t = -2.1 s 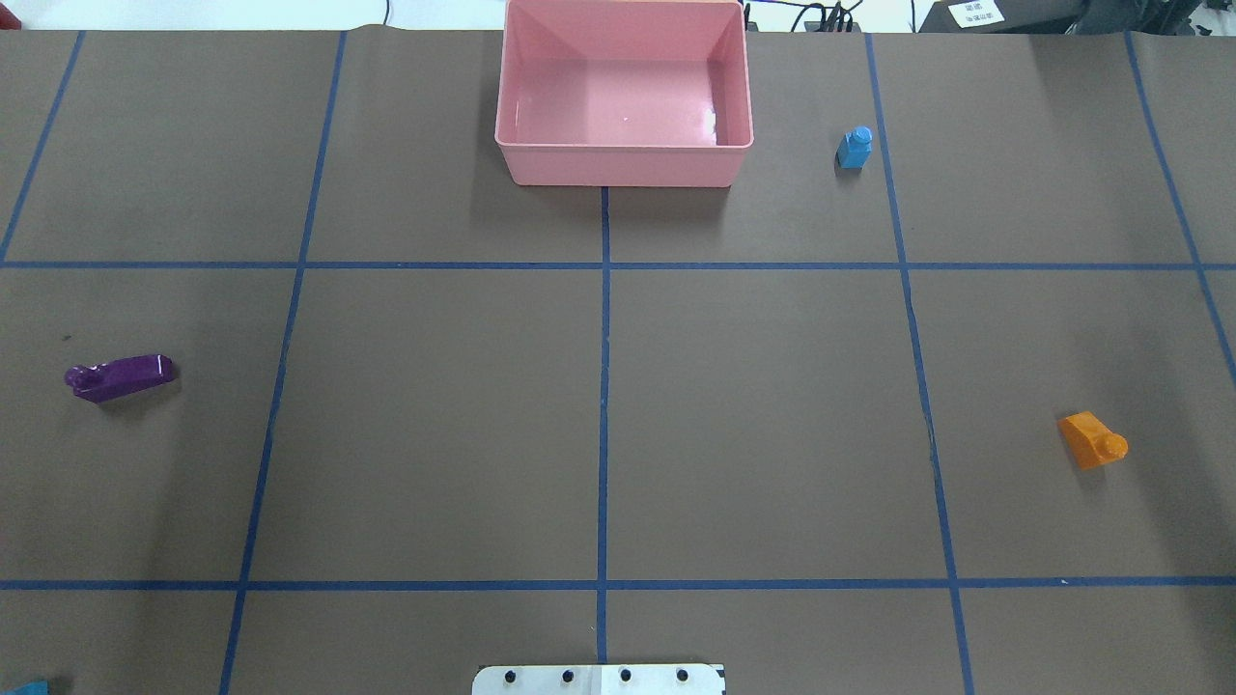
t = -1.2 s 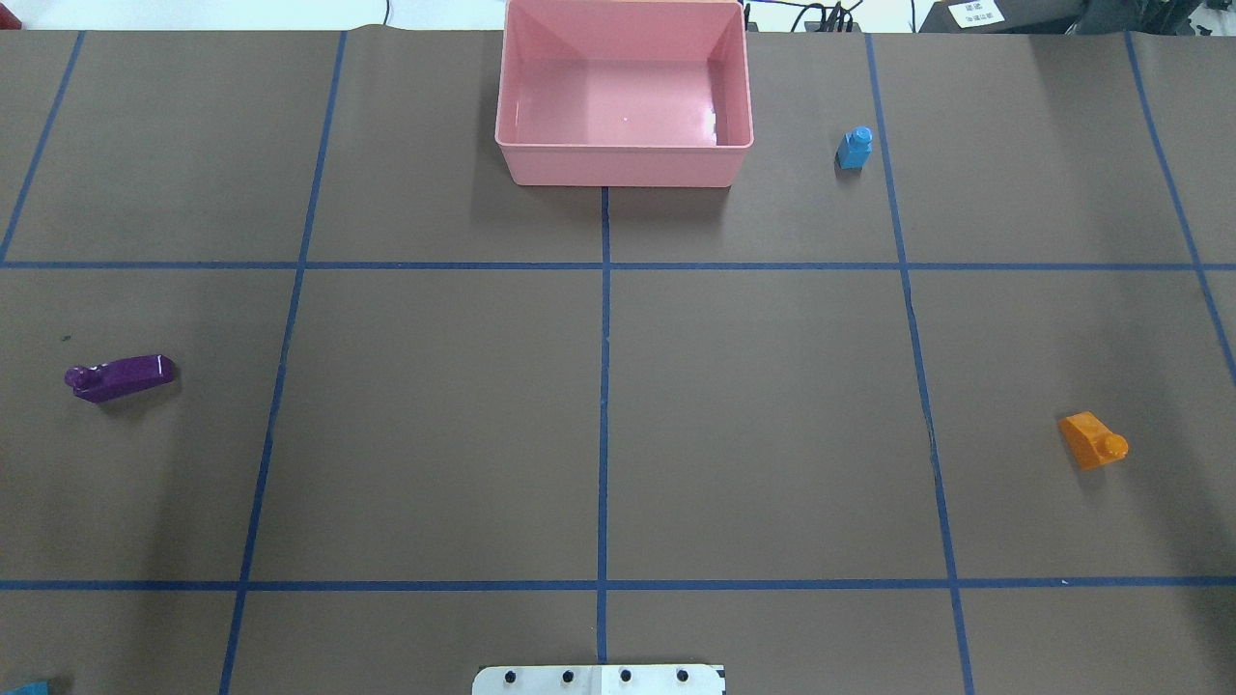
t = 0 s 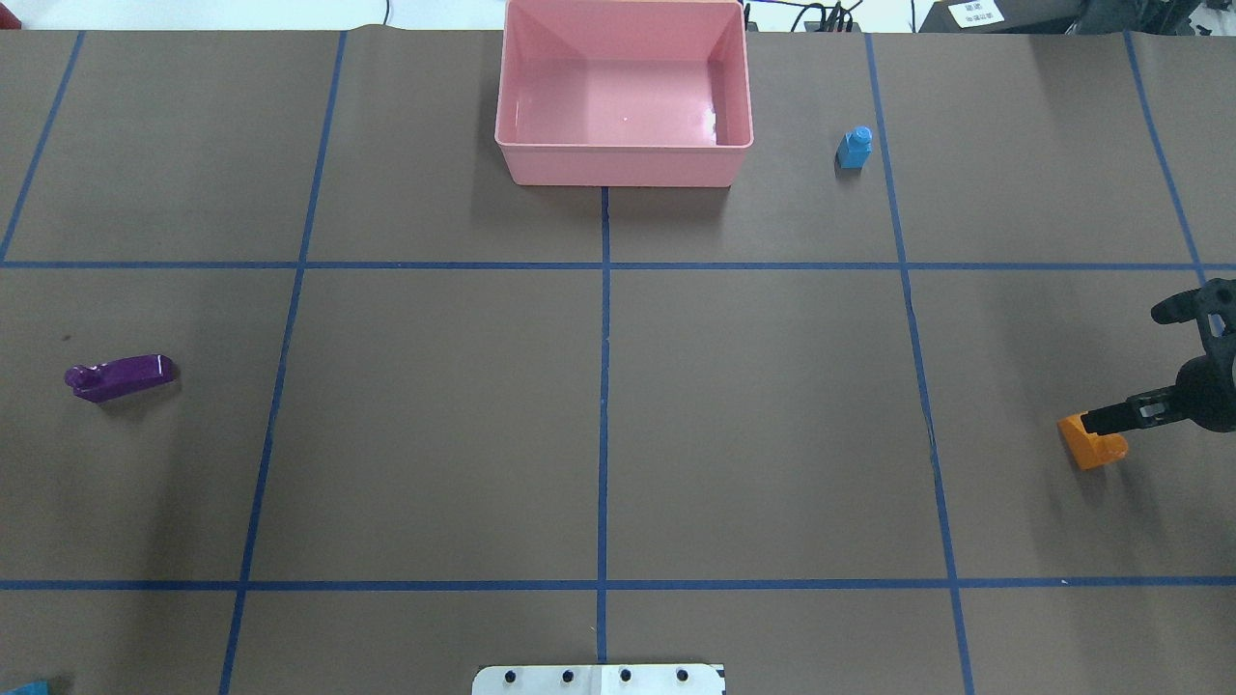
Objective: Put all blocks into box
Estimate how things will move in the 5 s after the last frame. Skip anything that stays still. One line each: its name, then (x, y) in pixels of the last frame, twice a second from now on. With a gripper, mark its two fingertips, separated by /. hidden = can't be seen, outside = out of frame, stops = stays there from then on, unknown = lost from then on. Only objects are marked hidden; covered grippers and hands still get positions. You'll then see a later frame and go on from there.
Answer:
orange block: (1091, 440) (1091, 440) (1091, 438) (1063, 383) (980, 243) (867, 126) (790, 76) (716, 50) (700, 94) (684, 115) (674, 127)
robot's right gripper: (1091, 419)/(1158, 401) (1073, 442)/(1130, 429) (1094, 448)/(1120, 442) (1070, 400)/(1094, 395) (980, 253)/(1005, 252) (851, 124)/(880, 125) (740, 32)/(768, 34) (693, 62)/(718, 62) (694, 98)/(718, 98) (691, 102)/(734, 102) (682, 55)/(753, 58)

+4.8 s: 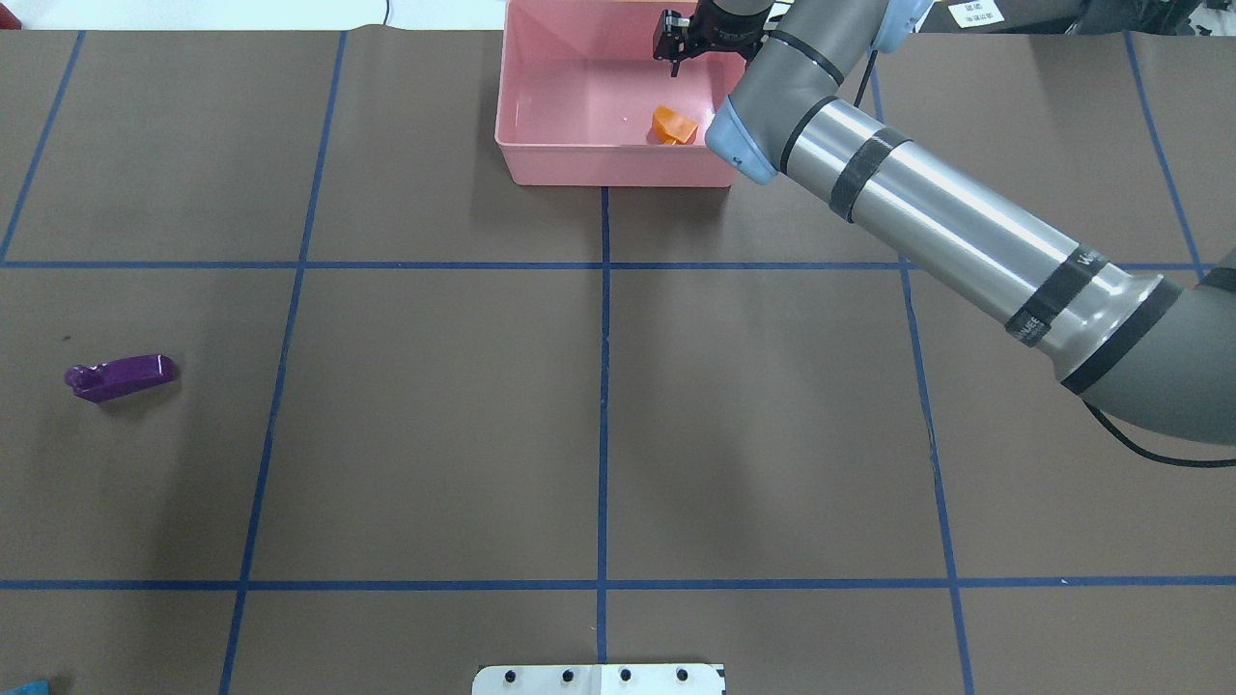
purple block: (122, 376) (122, 376) (122, 376) (122, 376) (123, 376) (123, 376) (125, 375) (147, 358) (236, 295) (335, 231) (448, 154)
robot's left gripper: outside outside (9, 282)/(58, 320) (50, 306)/(92, 355) (74, 332)/(106, 387) (92, 353)/(120, 408) (106, 374)/(120, 400) (125, 360)/(141, 378) (218, 301)/(242, 306) (360, 207)/(389, 206) (480, 127)/(509, 124)
robot's right gripper: (679, 75)/(746, 77) (728, 45)/(803, 50) (877, 100)/(956, 93) (1014, 209)/(1097, 196) (1056, 255)/(1137, 242) (1059, 258)/(1139, 245) (1058, 257)/(1138, 244) (1055, 256)/(1135, 243) (1048, 251)/(1127, 238) (1020, 228)/(1097, 215) (999, 210)/(1075, 197)

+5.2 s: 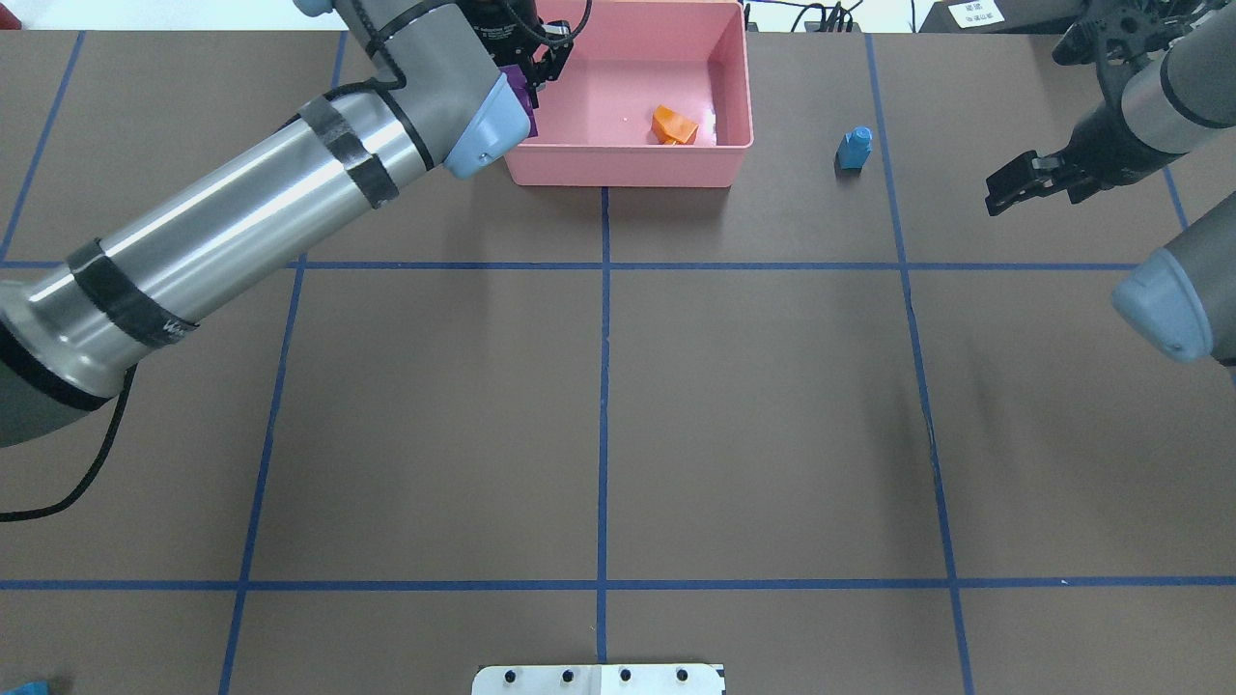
purple block: (518, 100) (530, 76) (553, 108) (558, 118) stops
small blue block: (854, 149) (854, 149) (854, 149) (854, 149) (854, 149) (854, 149) (854, 149) (857, 143) (851, 89) (783, 31) (724, 85)
robot's left gripper: (500, 105)/(528, 101) (515, 78)/(540, 70) (533, 81)/(571, 70) (528, 98)/(598, 85) (403, 147)/(476, 152) (243, 225)/(317, 244) (212, 242)/(286, 264) (216, 244)/(290, 266) (214, 249)/(291, 265) (203, 257)/(281, 271) (201, 259)/(279, 272)
robot's right gripper: (994, 207)/(1070, 194) (989, 203)/(1064, 190) (988, 203)/(1063, 190) (977, 196)/(1051, 183) (921, 151)/(990, 139) (855, 122)/(918, 115) (823, 146)/(878, 141) (844, 146)/(868, 144) (846, 77)/(869, 81) (747, 20)/(771, 31) (714, 53)/(740, 59)

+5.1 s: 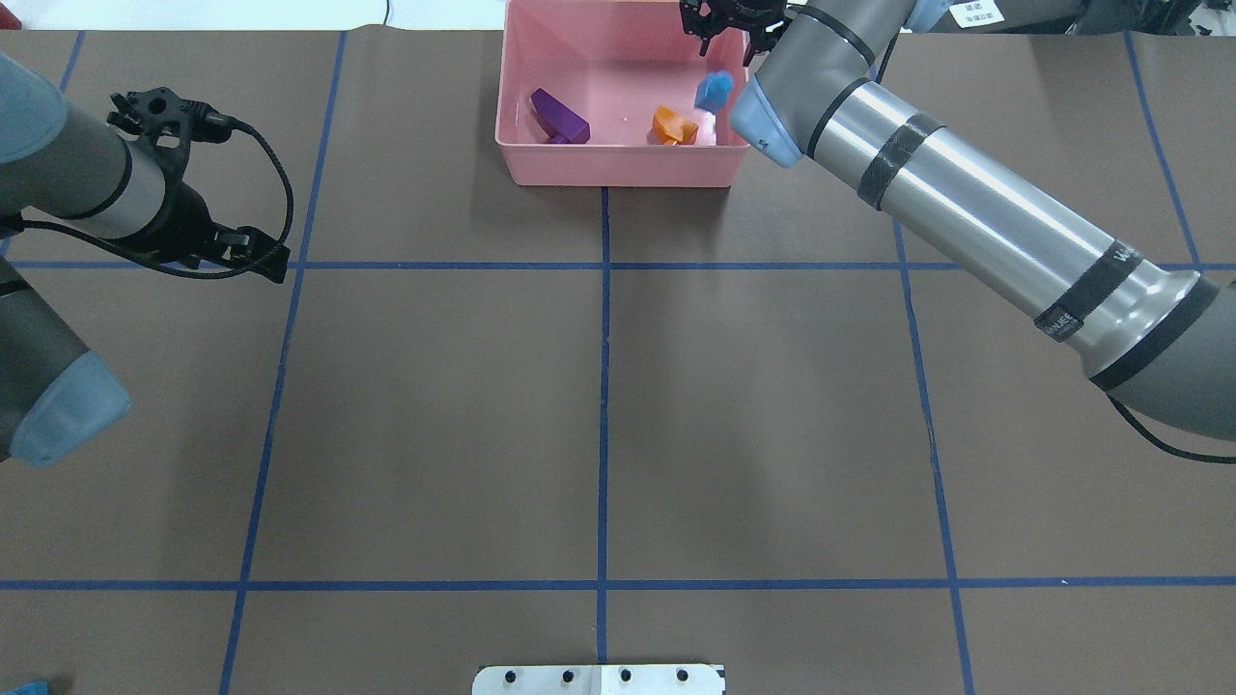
small blue block: (715, 93) (704, 131) stops
long blue block: (23, 691) (23, 691) (23, 691) (23, 691) (23, 691) (23, 691) (23, 691) (23, 691) (28, 691) (45, 689) (65, 689)
robot's left gripper: (201, 260)/(279, 273) (179, 273)/(258, 286) (48, 350)/(136, 363) outside/(14, 443) outside outside outside/(29, 693) outside outside outside outside
robot's right gripper: (710, 54)/(744, 61) (718, 45)/(795, 51) (846, 84)/(929, 84) (1019, 174)/(1108, 162) (1135, 254)/(1228, 234) (1184, 294)/outside (1207, 302)/outside (1209, 299)/outside stops

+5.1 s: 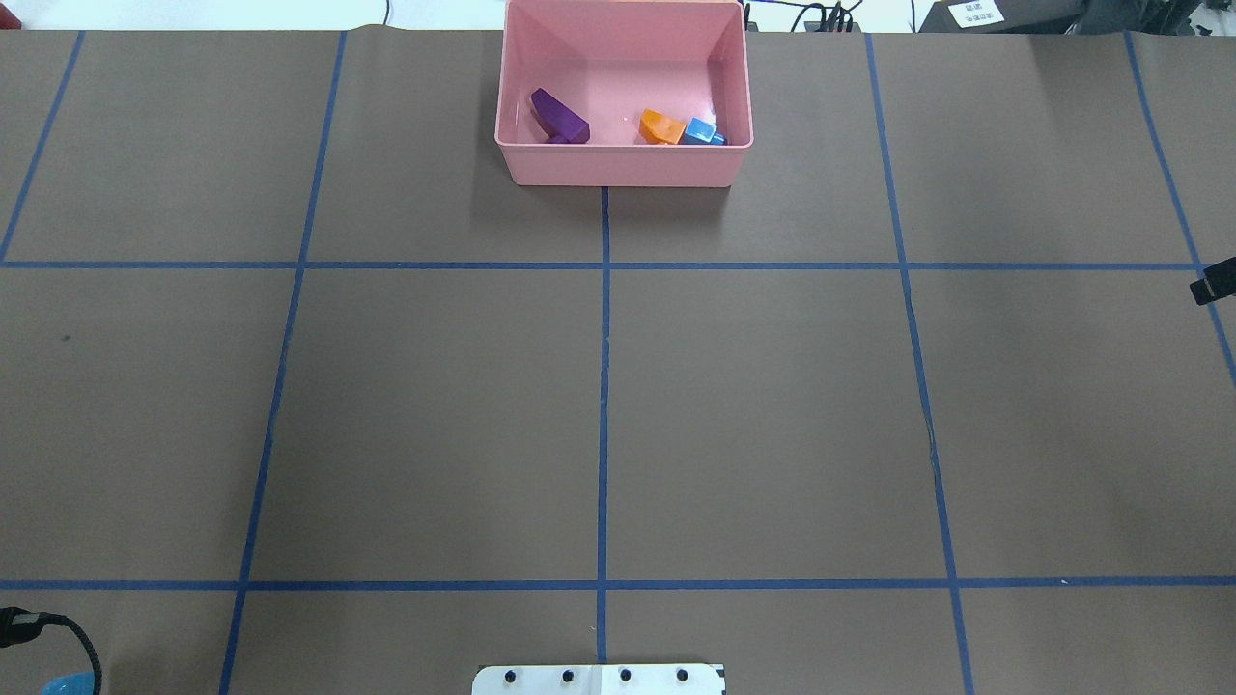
long blue block: (68, 689) (141, 622) (231, 488) (351, 338) (505, 175) (585, 106) (618, 97) (645, 88) stops
robot's left gripper: outside (129, 668)/(161, 657) (250, 476)/(274, 462) (375, 327)/(400, 313) (512, 173)/(537, 158) (559, 49)/(584, 35) (557, 35)/(600, 13) (551, 83)/(624, 59) (334, 189)/(413, 193) (118, 234)/(200, 259) (91, 242)/(174, 269)
robot's right gripper: (1202, 292)/outside (1202, 292)/outside (1202, 293)/outside (1202, 294)/outside (1210, 302)/outside outside outside outside outside outside outside

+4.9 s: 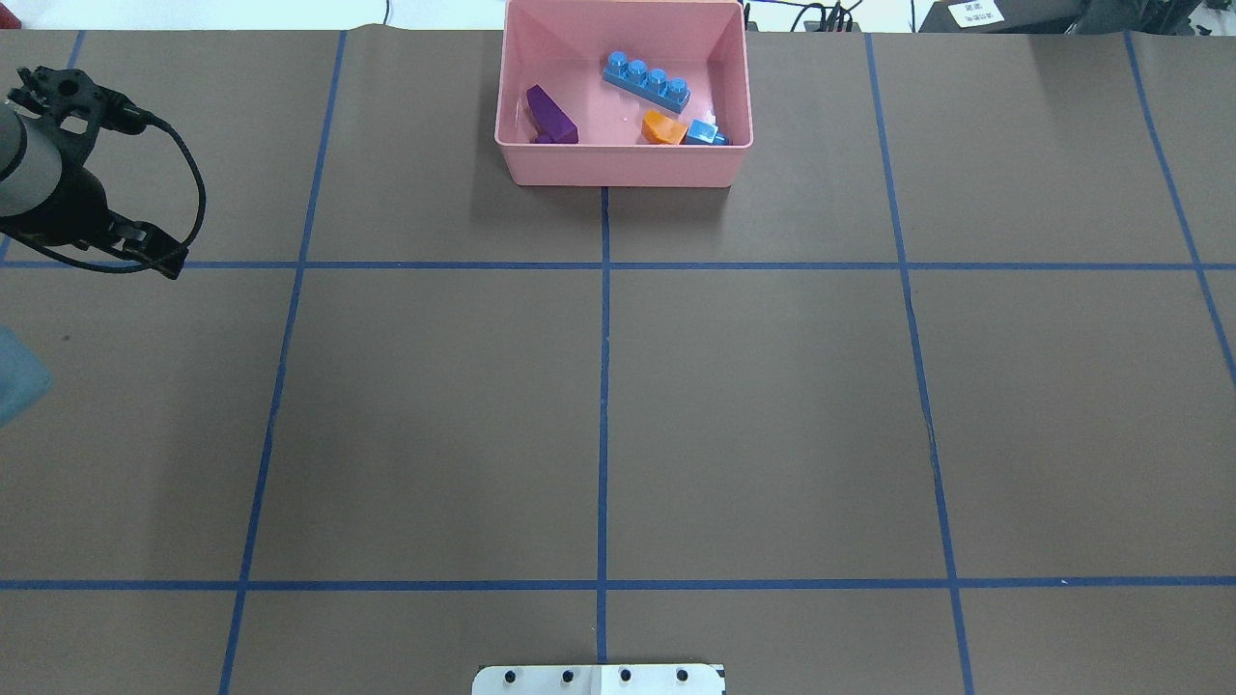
green block: hidden hidden hidden hidden hidden hidden (1031, 124) (863, 50) (732, 26) (643, 58) (626, 126)
robot's left gripper: (91, 242)/(174, 269) (90, 242)/(174, 269) (91, 242)/(175, 268) (84, 248)/(168, 274) (40, 259)/(126, 284) outside outside outside stops
robot's right gripper: outside outside outside outside outside (1185, 256)/(1213, 256) (1032, 123)/(1064, 124) (850, 34)/(881, 38) (713, 5)/(741, 12) (627, 37)/(653, 45) (596, 44)/(661, 63)

